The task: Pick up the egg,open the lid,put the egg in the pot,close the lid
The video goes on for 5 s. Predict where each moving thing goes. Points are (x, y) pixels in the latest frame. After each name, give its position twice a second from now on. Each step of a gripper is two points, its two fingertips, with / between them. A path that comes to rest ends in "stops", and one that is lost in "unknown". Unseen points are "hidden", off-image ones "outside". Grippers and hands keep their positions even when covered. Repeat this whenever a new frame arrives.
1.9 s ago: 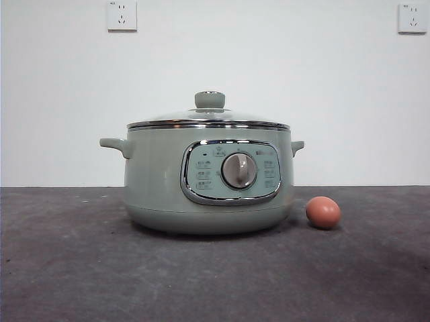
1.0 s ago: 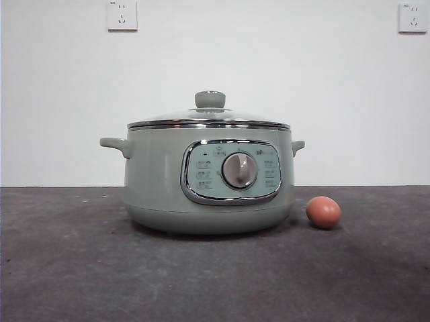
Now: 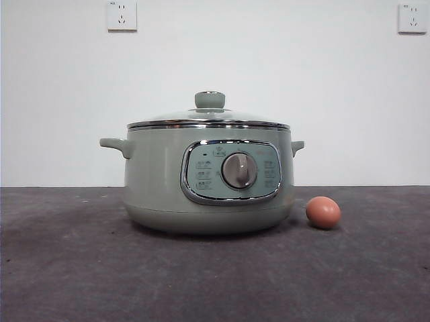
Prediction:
glass pot lid with knob: (209, 115) (209, 115) (209, 115) (209, 115) (209, 115) (209, 115) (209, 115) (209, 115) (209, 115) (207, 114) (202, 40)
left gripper: outside outside outside outside outside outside (179, 75)/(218, 52) (186, 103)/(227, 91) (193, 108)/(226, 101) (194, 106)/(224, 101) (186, 23)/(217, 17)

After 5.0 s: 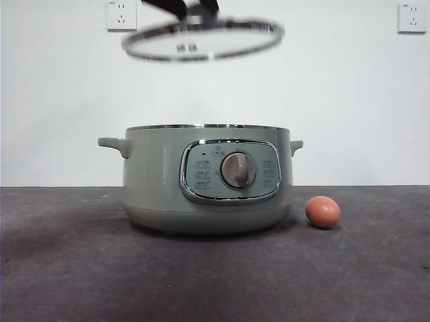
brown egg: (323, 213) (323, 213) (323, 213) (323, 213) (323, 213) (326, 213) (330, 213) (321, 113) (247, 85) hidden hidden
glass pot lid with knob: (202, 36) (132, 3) (118, 0) (73, 0) hidden hidden hidden hidden hidden hidden hidden
right gripper: outside (364, 51)/(417, 85) (346, 98)/(397, 126) (321, 149)/(371, 168) (304, 196)/(354, 206) (311, 211)/(344, 213) (316, 212)/(347, 213) (308, 109)/(339, 112) (234, 81)/(262, 85) (195, 149)/(218, 151) (205, 164)/(229, 165)

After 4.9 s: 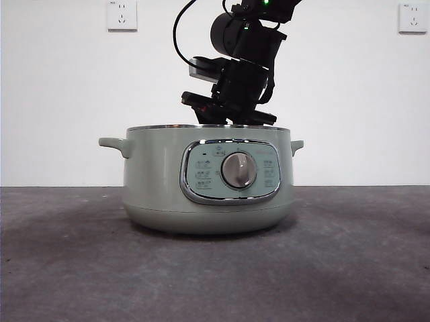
glass pot lid with knob: hidden hidden hidden hidden (133, 42) (191, 89) (206, 110) (208, 113) stops
left gripper: outside outside outside outside outside (179, 73)/(210, 68) (194, 98)/(223, 95) (196, 105)/(225, 102) stops
right gripper: (205, 161)/(228, 163) (205, 170)/(230, 171) (191, 163)/(238, 167) (233, 58)/(281, 72) (255, 2)/(304, 22) outside outside outside outside outside outside

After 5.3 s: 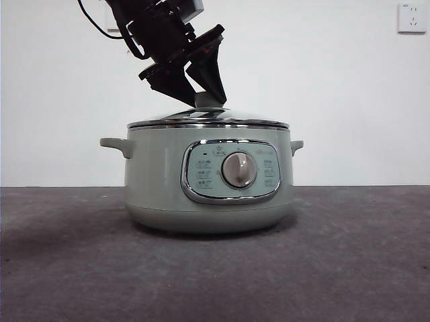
left gripper: (196, 107)/(224, 103) (190, 99)/(221, 91) (181, 85)/(217, 70) outside outside outside outside outside outside outside outside

